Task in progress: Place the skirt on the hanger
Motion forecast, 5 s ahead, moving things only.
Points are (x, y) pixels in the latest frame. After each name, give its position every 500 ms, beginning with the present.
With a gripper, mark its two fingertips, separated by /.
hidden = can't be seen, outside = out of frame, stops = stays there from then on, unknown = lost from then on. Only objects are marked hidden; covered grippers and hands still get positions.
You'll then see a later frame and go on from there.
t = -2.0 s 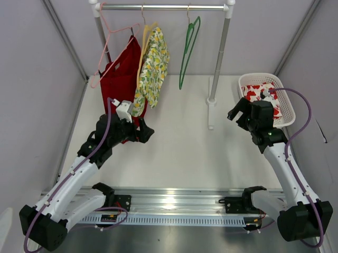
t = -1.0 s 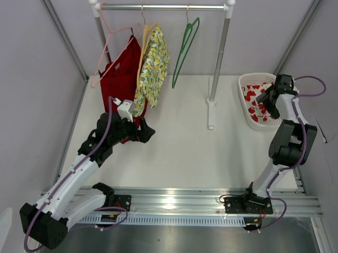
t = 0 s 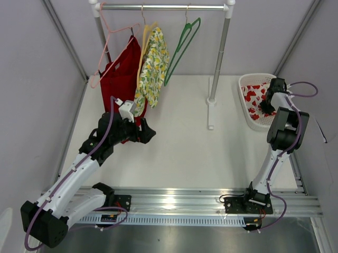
white skirt with red flowers: (261, 100) (264, 86) (263, 71) (207, 120) (191, 135) (198, 139) stops
robot's left gripper: (140, 128)/(155, 132) (140, 128)/(155, 132) (140, 128)/(155, 133) (142, 128)/(156, 133) (143, 132)/(157, 135) (147, 142)/(160, 142) (144, 140)/(157, 140) (145, 141)/(159, 140) (159, 145)/(169, 143) (171, 142)/(177, 141) (174, 143)/(179, 143)
robot's right gripper: (264, 112)/(264, 112) (269, 92)/(269, 92) (276, 50)/(276, 50) (212, 98)/(212, 98) (194, 120)/(194, 120) (200, 144)/(211, 146) (180, 136)/(191, 137) (178, 135)/(184, 135) (187, 127)/(187, 127) (195, 127)/(195, 127) (198, 125)/(198, 125)

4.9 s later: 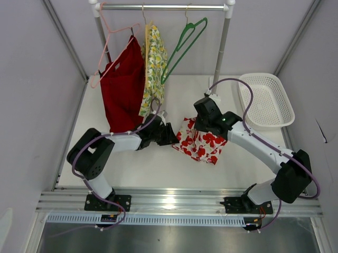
white skirt with red flowers: (199, 140) (191, 140) (183, 140) (184, 119) (184, 104) (184, 110) (189, 125) (185, 116) (181, 113) (183, 134) (182, 138)
green hanger: (184, 43) (185, 43) (186, 43) (185, 44) (188, 40) (189, 39) (187, 41) (197, 44) (204, 44) (202, 44) (203, 41)
robot's left gripper: (174, 143)/(179, 142) (178, 144)/(178, 144) (167, 131)/(167, 131) (139, 107)/(139, 107) (140, 77)/(140, 77) (143, 109)/(143, 109) (146, 139)/(146, 139) (146, 68)/(146, 68) (147, 126)/(147, 126) (148, 157)/(148, 157) (140, 153)/(150, 152)
robot's right gripper: (197, 125)/(197, 125) (202, 123)/(202, 123) (216, 113)/(216, 113) (236, 89)/(236, 89) (237, 66)/(237, 66) (234, 106)/(234, 106) (230, 134)/(230, 134) (232, 66)/(232, 66) (223, 126)/(223, 126) (223, 150)/(223, 150) (221, 147)/(231, 157)

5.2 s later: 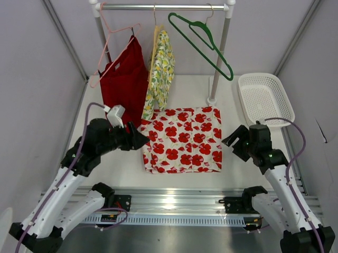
green hanger: (203, 40) (209, 44) (203, 43) (206, 45) (203, 44) (207, 44) (206, 41) (201, 38) (192, 47) (180, 96) (185, 146)
robot's left gripper: (139, 139)/(149, 139) (171, 77)/(182, 81) (195, 59)/(206, 59) (179, 52)/(193, 50) (193, 43)/(210, 42) (195, 46)/(203, 47) (201, 44)/(201, 44) (196, 38)/(196, 38) (186, 45)/(186, 45) (169, 95)/(169, 95) (174, 159)/(174, 159)
robot's right gripper: (223, 141)/(233, 150) (238, 104)/(249, 114) (246, 78)/(255, 88) (238, 79)/(247, 88) (237, 79)/(246, 87) (236, 80)/(245, 87) (237, 80)/(244, 87) (237, 80)/(244, 87) (237, 82)/(244, 88) (239, 86)/(248, 92) (228, 124)/(237, 128)

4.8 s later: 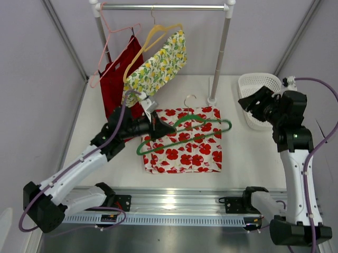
green hanger: (185, 131) (185, 167) (187, 169) (188, 170) (188, 171) (189, 170) (190, 169) (189, 167) (188, 166) (187, 165) (187, 163)
robot's left gripper: (175, 129)/(175, 129) (174, 164)/(174, 164) (177, 167)/(177, 167) (177, 166)/(177, 166) (177, 167)/(177, 167) (177, 167)/(177, 167) (178, 166)/(178, 166) (176, 163)/(176, 163) (176, 162)/(176, 162) (175, 160)/(175, 160) (174, 158)/(174, 158)
robot's right gripper: (240, 100)/(248, 106) (221, 149)/(228, 152) (216, 161)/(223, 165) (214, 167)/(221, 171) (214, 170)/(221, 173) (214, 168)/(220, 171) (218, 167)/(218, 167) (220, 164)/(220, 164) (222, 160)/(222, 160) (225, 161)/(225, 161) (225, 164)/(226, 164)

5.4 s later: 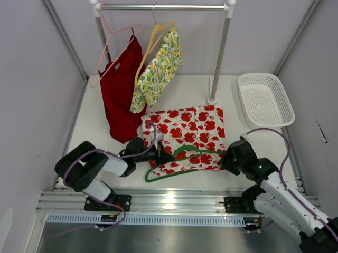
green hanger: (187, 162) (188, 161) (188, 161) (189, 160) (189, 160) (189, 160) (190, 159) (191, 158) (192, 156) (192, 151) (190, 148)
robot's left gripper: (175, 157)/(175, 157) (175, 157)/(175, 157) (176, 156)/(176, 156) (177, 157)/(177, 157) (177, 157)/(177, 157) (177, 157)/(177, 157) (178, 156)/(178, 156) (178, 155)/(178, 155) (180, 152)/(180, 152) (181, 148)/(181, 148) (178, 145)/(178, 145)
robot's right gripper: (218, 163)/(225, 167) (188, 162)/(197, 162) (157, 170)/(166, 166) (154, 174)/(162, 169) (153, 173)/(160, 169) (157, 169)/(158, 169) (157, 164)/(157, 164) (158, 163)/(158, 163) (158, 160)/(158, 160) (159, 165)/(160, 165) (168, 175)/(168, 174)

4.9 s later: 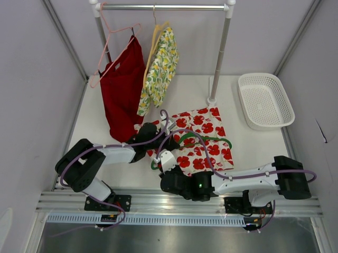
white skirt with red flowers: (186, 143) (187, 144) (187, 145) (187, 146) (185, 149) (183, 148) (183, 148) (183, 147) (184, 147) (183, 148) (179, 150)
green hanger: (191, 148) (190, 147) (188, 146) (188, 146) (186, 147) (185, 145) (185, 144) (185, 144) (184, 143) (181, 142) (176, 142)
robot's left gripper: (179, 145)/(179, 145) (178, 145)/(178, 145) (177, 146)/(177, 146) (175, 146)/(175, 146) (174, 148)/(174, 148) (174, 147)/(174, 147) (175, 147)/(175, 147) (175, 147)/(175, 147) (173, 146)/(173, 146) (172, 145)/(172, 145) (169, 146)/(169, 146)
robot's right gripper: (166, 172)/(166, 172) (174, 181)/(174, 180) (177, 188)/(177, 188) (176, 194)/(180, 190) (181, 155)/(196, 152) (220, 145)/(232, 152) (223, 148)/(232, 155) (229, 146)/(229, 147) (232, 146)/(232, 146) (233, 148)/(236, 150) (229, 143)/(239, 151)

